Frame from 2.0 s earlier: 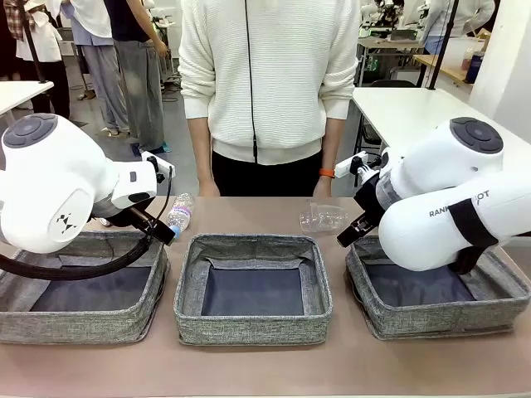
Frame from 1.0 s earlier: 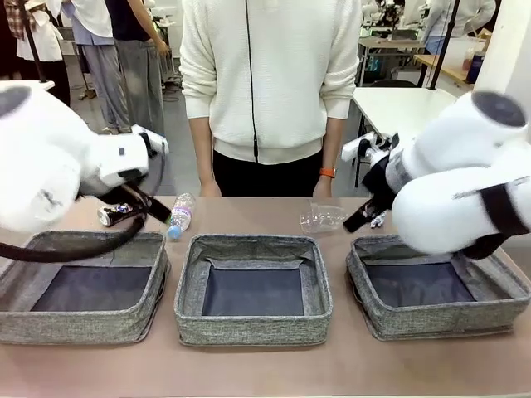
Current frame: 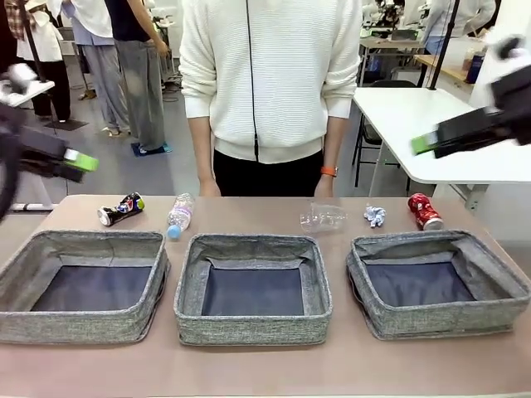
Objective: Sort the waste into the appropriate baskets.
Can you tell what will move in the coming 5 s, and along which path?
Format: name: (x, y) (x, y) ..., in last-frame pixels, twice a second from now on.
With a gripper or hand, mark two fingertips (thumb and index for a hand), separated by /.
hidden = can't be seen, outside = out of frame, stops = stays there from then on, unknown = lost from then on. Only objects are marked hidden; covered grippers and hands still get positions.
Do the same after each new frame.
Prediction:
hand on the left: (219, 207)/(211, 219) (226, 198)/(220, 209) (232, 188)/(230, 199) (233, 178)/(229, 191) (213, 169)/(188, 187) (215, 170)/(191, 187) (215, 170)/(191, 187) (215, 169)/(191, 187) (217, 168)/(194, 185) stops
robot's left gripper: (85, 167)/(78, 179) outside outside outside outside outside outside (100, 175)/(77, 191) (173, 178)/(145, 191) (182, 185)/(153, 195) (199, 203)/(168, 204)
robot's right gripper: (442, 153)/(424, 143) outside outside outside stops

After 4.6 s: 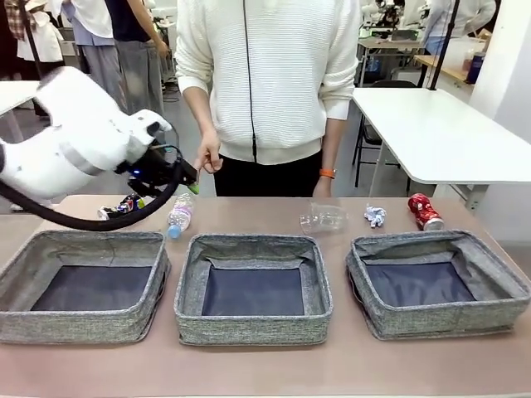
clear plastic bottle with blue cap: (180, 216) (180, 216) (180, 216) (180, 216) (180, 216) (176, 212) (170, 208) (149, 186) (130, 197) (141, 181) (211, 80)
hand on the left: (217, 167)/(195, 186) (217, 167)/(196, 186) (220, 167)/(200, 185) (221, 167)/(201, 185) (220, 167)/(200, 185) (219, 166)/(198, 184) (217, 165)/(196, 182) (212, 192)/(200, 207) (195, 201)/(188, 214) stops
hand on the right: (314, 206)/(319, 217) (312, 206)/(318, 217) (313, 205)/(318, 217) (313, 205)/(319, 216) (312, 205)/(318, 216) (311, 204)/(316, 216) (309, 203)/(315, 215) (303, 202)/(309, 213) (297, 199)/(303, 211) (294, 201)/(300, 213) (298, 203)/(303, 215)
robot's left gripper: (193, 190)/(164, 198) (198, 203)/(166, 203) (203, 214)/(172, 214) (198, 219)/(167, 220) (193, 221)/(176, 221) (186, 222)/(178, 222) (176, 219)/(176, 219) (159, 198)/(159, 198) (148, 207)/(148, 207) (156, 197)/(156, 197) (226, 104)/(226, 104)

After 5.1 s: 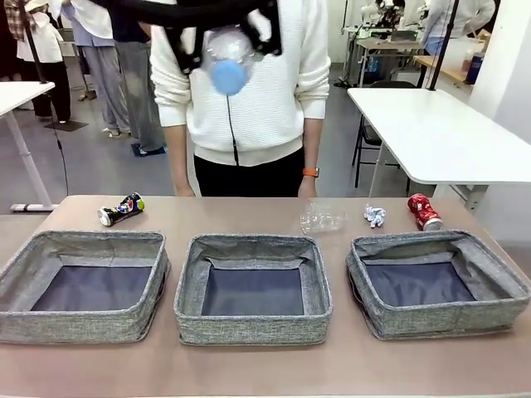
clear plastic bottle with blue cap: (228, 56) (246, 48) (244, 46) (244, 46) (243, 46) (243, 46) (243, 46) (155, 127) (104, 201) (63, 260) (63, 260)
hand on the left: (194, 203)/(187, 216) (222, 206)/(214, 219) (234, 203)/(226, 216) (205, 195)/(184, 205) (175, 187)/(142, 195) (156, 185)/(115, 194) (152, 192)/(109, 205) stops
hand on the right: (299, 204)/(304, 216) (314, 207)/(319, 219) (327, 209)/(331, 221) (321, 208)/(325, 220) (314, 208)/(318, 219) stops
robot's left gripper: (240, 89)/(240, 89) (257, 82)/(257, 82) (254, 81)/(254, 81) (254, 81)/(254, 81) (254, 81)/(254, 81) (254, 81)/(254, 81) (254, 81)/(254, 81) (172, 154)/(172, 154) (92, 250)/(92, 250) stops

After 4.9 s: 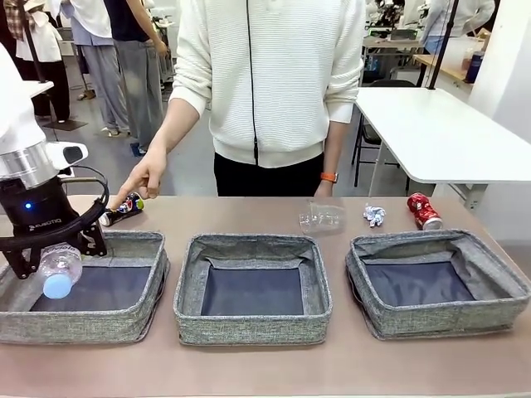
clear plastic bottle with blue cap: (63, 260) (63, 260) (75, 256) (88, 252) (114, 278) (122, 284) stops
hand on the left: (153, 195)/(110, 209) (154, 194)/(112, 208) (155, 193)/(114, 207) (155, 192)/(115, 206) (164, 190)/(131, 200) (227, 184)/(224, 192) (187, 204)/(180, 216) (200, 206)/(193, 218) (197, 206)/(190, 219) (222, 206)/(214, 219) (217, 205)/(209, 217)
hand on the right: (313, 207)/(317, 219) (314, 207)/(319, 219) (315, 207)/(319, 219) (315, 207)/(319, 219) (313, 207)/(317, 218) (302, 205)/(307, 216) (294, 204)/(299, 216) (292, 206)/(297, 218) (299, 206)/(304, 218) (313, 197)/(319, 209) (333, 178)/(346, 192)
robot's left gripper: (92, 250)/(92, 250) (77, 279)/(77, 279) (122, 220)/(79, 231) (111, 230)/(76, 240) (120, 220)/(71, 235) (89, 179)/(71, 207) outside outside stops

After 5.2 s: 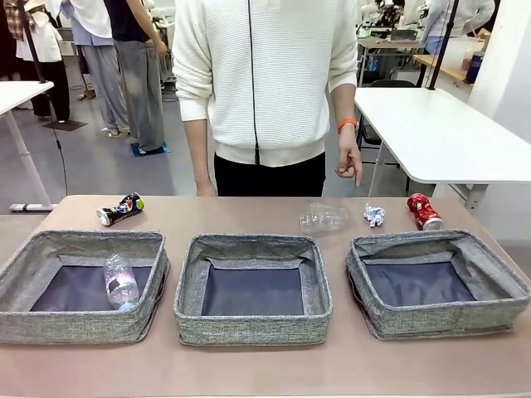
robot's right gripper: outside outside (480, 201)/(460, 190) (448, 207)/(421, 211) (431, 204)/(405, 211) (400, 210)/(375, 214) (393, 213)/(367, 216) (390, 212)/(364, 213) (377, 217)/(373, 217) stops

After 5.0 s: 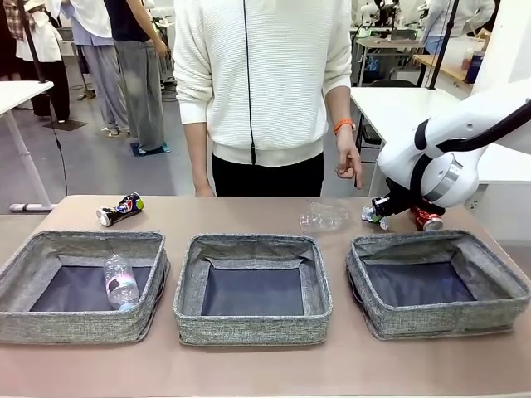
crumpled white paper: (374, 216) (408, 199) (457, 195) (452, 196) (376, 168) (300, 132) (255, 104) (252, 89) (250, 83) stops
hand on the left: (213, 204)/(205, 216) (211, 204)/(203, 216) (197, 205)/(191, 217) (194, 205)/(187, 217) (192, 205)/(185, 218) (202, 205)/(195, 218) (212, 205)/(205, 217) (218, 205)/(211, 218) stops
hand on the right: (339, 172)/(360, 189) (334, 172)/(340, 179) (304, 197)/(312, 207) (298, 199)/(304, 211) (298, 199)/(304, 211) (305, 202)/(311, 214) (312, 205)/(317, 216) (315, 206)/(321, 218) stops
robot's right gripper: (377, 219)/(375, 219) (412, 201)/(409, 201) (455, 196)/(452, 197) (450, 199)/(448, 199) (379, 169)/(375, 169) (277, 153)/(271, 154) (266, 104)/(261, 105) (263, 89)/(257, 90) stops

